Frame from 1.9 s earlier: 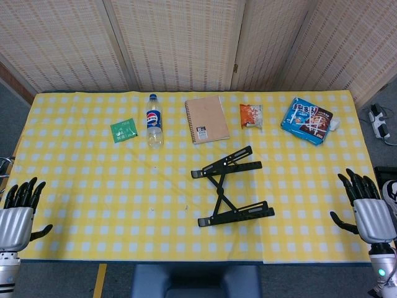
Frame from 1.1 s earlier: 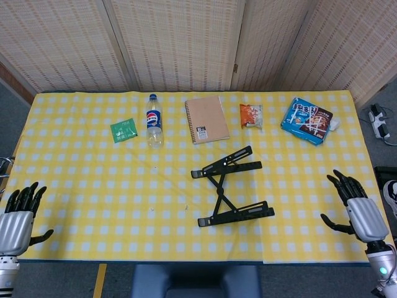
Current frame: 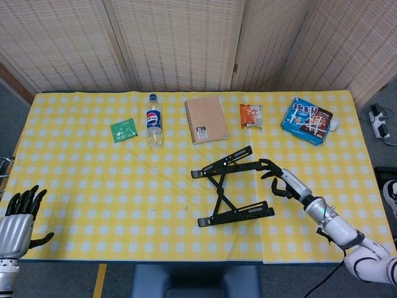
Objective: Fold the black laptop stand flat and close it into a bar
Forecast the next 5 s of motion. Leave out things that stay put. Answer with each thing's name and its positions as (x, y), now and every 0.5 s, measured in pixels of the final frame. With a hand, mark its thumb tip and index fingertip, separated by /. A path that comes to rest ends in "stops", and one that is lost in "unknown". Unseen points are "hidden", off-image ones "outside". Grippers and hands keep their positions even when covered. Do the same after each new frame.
black laptop stand: (230, 189) (228, 188) (216, 189) (209, 192) (203, 193) (200, 194) (190, 196) (180, 203) stops
left robot hand: (53, 233)/(47, 190) (52, 233)/(45, 191) (52, 234)/(45, 191) (50, 235)/(43, 191) (51, 233)/(44, 190) (53, 232)/(47, 189) (54, 232)/(48, 189) (55, 232)/(50, 189) (56, 232)/(51, 189) (58, 232)/(54, 189) (60, 233)/(56, 190)
right robot hand: (275, 178)/(261, 178) (244, 179)/(231, 178) (226, 181)/(213, 180) (207, 187)/(193, 187) (205, 186)/(190, 186) (196, 183)/(179, 181) (172, 196)/(157, 192) (166, 218)/(145, 214) (184, 209)/(165, 204) (207, 206)/(188, 202) (210, 214)/(193, 212)

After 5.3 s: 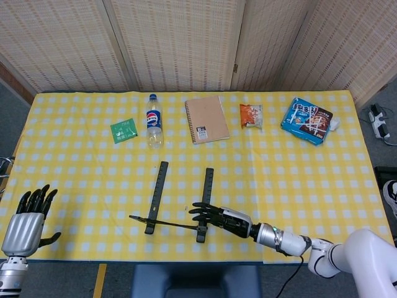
left robot hand: (60, 233)/(57, 190) (61, 233)/(58, 190) (67, 232)/(66, 191) (89, 228)/(91, 193) (117, 229)/(121, 201) (136, 227)/(140, 203) (142, 224)/(146, 201) (145, 221)/(148, 201) (146, 221)/(148, 207) (148, 220)/(150, 211) (148, 220)/(149, 214)
right robot hand: (209, 220)/(192, 219) (209, 224)/(192, 222) (207, 223)/(191, 222) (212, 210)/(192, 208) (217, 206)/(193, 200) (212, 215)/(191, 211) (206, 226)/(186, 223) (204, 229)/(184, 226) (205, 225)/(184, 222) (205, 220)/(184, 217) (205, 220)/(183, 217)

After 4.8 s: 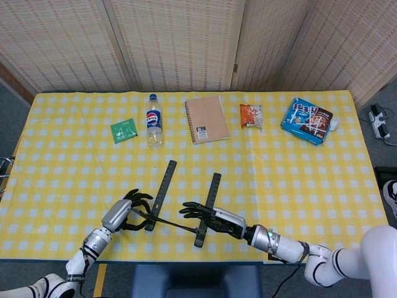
left robot hand: (149, 220)/(150, 213) (147, 219)/(148, 215) (146, 220)/(147, 216) (144, 221)/(151, 200) (144, 213)/(150, 188) (145, 200)/(150, 174) (137, 191)/(147, 165) (141, 184)/(157, 151) (154, 184)/(174, 155) stops
right robot hand: (205, 220)/(184, 217) (205, 220)/(183, 217) (205, 220)/(184, 216) (217, 210)/(196, 203) (244, 194)/(221, 179) (256, 194)/(230, 173) (242, 208)/(220, 186) (223, 219)/(215, 215) (210, 215)/(204, 208) (215, 210)/(210, 202) (209, 220)/(209, 206)

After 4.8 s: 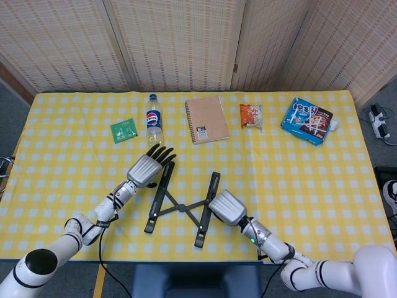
left robot hand: (157, 184)/(176, 155) (156, 184)/(174, 154) (156, 184)/(175, 154) (157, 185)/(176, 155) (158, 185)/(177, 155) (161, 187)/(179, 157) (165, 190)/(182, 160) (166, 193)/(184, 162) (157, 189)/(172, 156) (144, 185)/(156, 150) (139, 185)/(149, 149)
right robot hand: (213, 212)/(208, 205) (203, 232)/(209, 207) (214, 225)/(212, 204) (210, 220)/(206, 204) (207, 215)/(199, 204) (204, 214)/(193, 204) (197, 213)/(186, 203) (192, 213)/(180, 204) (190, 217)/(170, 209) (191, 221)/(163, 217) (189, 221)/(159, 215)

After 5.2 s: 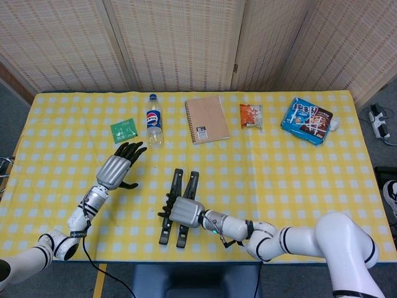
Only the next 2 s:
left robot hand: (138, 184)/(147, 148) (136, 184)/(144, 148) (131, 183)/(138, 146) (108, 187)/(109, 148) (74, 201)/(66, 160)
right robot hand: (187, 220)/(158, 214) (185, 218)/(163, 214) (198, 213)/(174, 201) (255, 197)/(239, 171) (311, 198)/(308, 166)

